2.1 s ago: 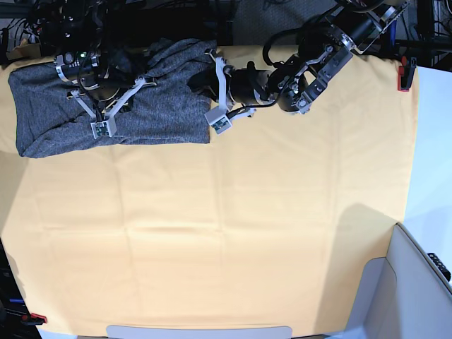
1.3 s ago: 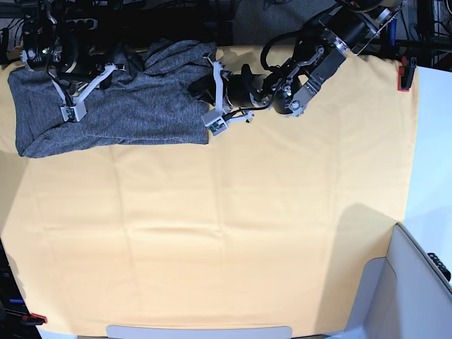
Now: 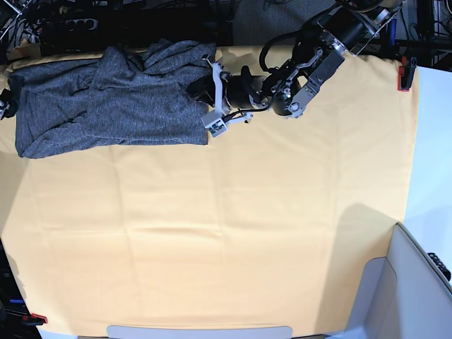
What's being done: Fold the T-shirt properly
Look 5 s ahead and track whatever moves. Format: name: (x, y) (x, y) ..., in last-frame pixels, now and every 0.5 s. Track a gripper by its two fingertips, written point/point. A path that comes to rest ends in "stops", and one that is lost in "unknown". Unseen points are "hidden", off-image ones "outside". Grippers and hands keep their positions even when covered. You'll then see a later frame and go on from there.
dark grey T-shirt: (114, 100) (114, 100) (114, 100) (116, 100) (123, 99) (139, 98) (152, 99) (159, 102) (163, 104) (169, 107) (171, 107)
robot's left gripper: (195, 89)/(194, 88) (195, 90)/(195, 89) (193, 90)/(193, 89) (193, 90)/(192, 89) (193, 90)/(192, 89) (193, 90)/(192, 89) (193, 90)/(192, 90) (204, 106)/(203, 106) (206, 108)/(206, 107) (216, 115)/(212, 111) (226, 119)/(217, 111)
robot's right gripper: (18, 112)/outside (30, 120)/(11, 112) (51, 124)/(33, 118) (62, 122)/(46, 117) (67, 115)/(67, 115) (92, 119)/(91, 119) (162, 114)/(161, 115) (202, 99)/(201, 100) (214, 114)/(213, 115) (225, 120)/(224, 120) (228, 120)/(227, 121)

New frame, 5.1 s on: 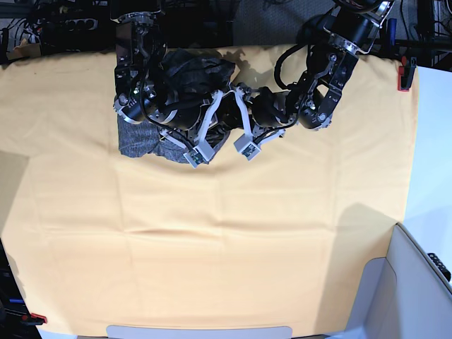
robot's left gripper: (227, 120)/(216, 110) (248, 133)/(235, 123) (251, 142)/(238, 133) (272, 149)/(258, 141) (271, 144)/(258, 136) (271, 139)/(257, 131) (273, 137)/(259, 130) (273, 135)/(260, 129) (273, 136)/(260, 130) (300, 126)/(284, 118) (295, 113)/(278, 103)
robot's right gripper: (228, 120)/(227, 120) (231, 123)/(230, 124) (224, 112)/(223, 112) (236, 107)/(220, 118) (222, 144)/(205, 155) (157, 122)/(156, 122) (148, 107)/(148, 107) (222, 74)/(222, 74) (234, 101)/(234, 101) (155, 157)/(135, 157) (120, 154)/(107, 152)

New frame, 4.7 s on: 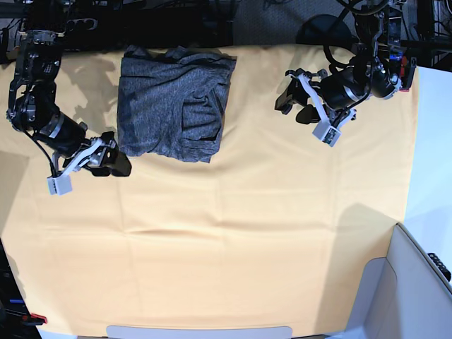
dark grey T-shirt: (172, 105) (172, 105) (172, 105) (172, 105) (172, 104) (173, 103) (170, 101) (170, 101) (173, 104) (177, 107) (187, 124)
robot's left gripper: (294, 117)/(277, 106) (291, 113)/(274, 102) (268, 99)/(254, 86) (265, 80)/(254, 76) (243, 81)/(232, 77) (226, 69)/(215, 62) (216, 55)/(201, 48) (214, 54)/(208, 51) (213, 59)/(211, 57) (225, 102)/(223, 101) (235, 139)/(232, 138)
robot's right gripper: (131, 166)/(115, 167) (123, 148)/(111, 144) (128, 151)/(116, 149) (138, 148)/(121, 147) (142, 148)/(125, 146) (152, 148)/(134, 147) (153, 149)/(135, 149) (151, 147)/(137, 147) (146, 147)/(144, 147) (150, 137)/(149, 137) (150, 130)/(148, 129)

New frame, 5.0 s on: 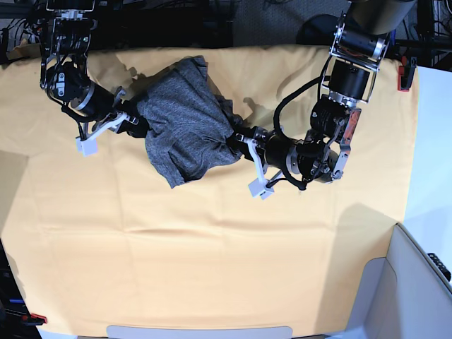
dark grey T-shirt: (187, 124) (184, 119) (178, 119) (177, 120) (177, 126) (179, 128) (180, 125) (180, 117) stops
robot's left gripper: (235, 139)/(232, 138) (222, 147)/(220, 146) (218, 155)/(215, 154) (206, 155)/(203, 154) (204, 163)/(202, 162) (204, 165)/(202, 164) (217, 183)/(204, 179) (233, 206)/(221, 202) (235, 159)/(234, 158) (218, 129)/(217, 128) (226, 112)/(225, 111)
robot's right gripper: (150, 130)/(148, 129) (153, 110)/(152, 109) (142, 101)/(141, 100) (150, 104)/(148, 102) (151, 104)/(149, 103) (153, 109)/(150, 106) (155, 114)/(147, 106) (121, 111)/(108, 104) (113, 152)/(113, 152) (137, 111)/(137, 111) (99, 129)/(99, 129)

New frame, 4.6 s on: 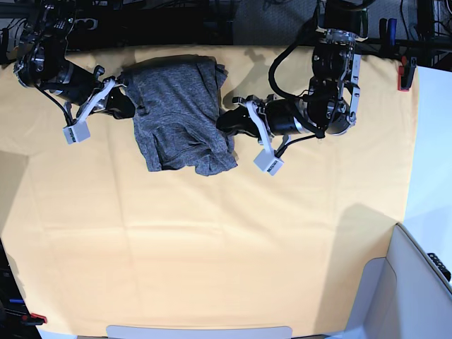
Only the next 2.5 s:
robot's left gripper: (219, 125)/(218, 124) (236, 112)/(235, 111) (326, 64)/(325, 64) outside (310, 10)/(310, 10) unknown
robot's right gripper: (133, 108)/(133, 108) (82, 136)/(82, 136) (55, 41)/(54, 41) outside (172, 6)/(172, 6) unknown

